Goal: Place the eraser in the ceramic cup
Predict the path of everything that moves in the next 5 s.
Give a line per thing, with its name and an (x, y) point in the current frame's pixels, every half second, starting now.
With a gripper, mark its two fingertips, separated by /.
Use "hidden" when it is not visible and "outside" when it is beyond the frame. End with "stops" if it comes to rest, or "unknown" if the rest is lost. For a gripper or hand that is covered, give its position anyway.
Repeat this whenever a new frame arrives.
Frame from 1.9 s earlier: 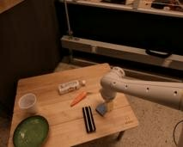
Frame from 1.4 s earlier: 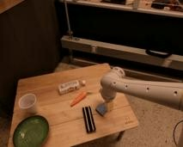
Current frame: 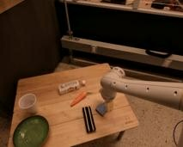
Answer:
robot's right gripper: (107, 109)/(99, 92) (107, 109)/(99, 92) (107, 109)/(99, 92) (102, 108)/(88, 93) (99, 106)/(82, 96) (97, 106)/(77, 102) (98, 110)/(78, 106) (92, 113)/(73, 111) (91, 110)/(72, 110) (91, 107)/(72, 108) (90, 109)/(74, 110)

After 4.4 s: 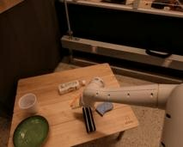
black eraser with white stripes: (89, 120) (89, 120) (89, 120) (83, 111) (76, 103) (70, 95) (62, 88) (56, 82) stops
robot's right gripper: (91, 107)/(72, 108) (91, 109)/(73, 110) (86, 109)/(79, 110) (83, 110)/(82, 110) (77, 102)/(76, 102) (66, 84)/(65, 84) (55, 74)/(54, 74) (53, 72)/(52, 72) stops

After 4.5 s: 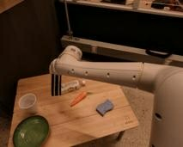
black eraser with white stripes: (56, 82) (56, 82) (56, 82) (56, 82) (50, 79) (39, 75) (24, 71) (20, 74) (21, 81) (21, 85) (23, 89)
robot's right gripper: (53, 72)/(52, 72) (53, 72)/(52, 72) (53, 72)/(52, 72) (53, 72)/(52, 72) (53, 72)/(52, 72) (46, 69)/(45, 69) (17, 59)/(16, 59) (8, 60)/(6, 61) (15, 69)/(13, 70) (9, 75)/(7, 76) (14, 78)/(10, 81)

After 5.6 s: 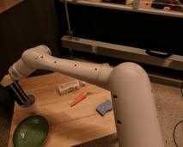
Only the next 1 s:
black eraser with white stripes: (17, 93) (25, 94) (27, 92)
white cup: (29, 104) (29, 103) (28, 99)
robot's right gripper: (14, 76)/outside (18, 73)/outside (22, 63)/(4, 78)

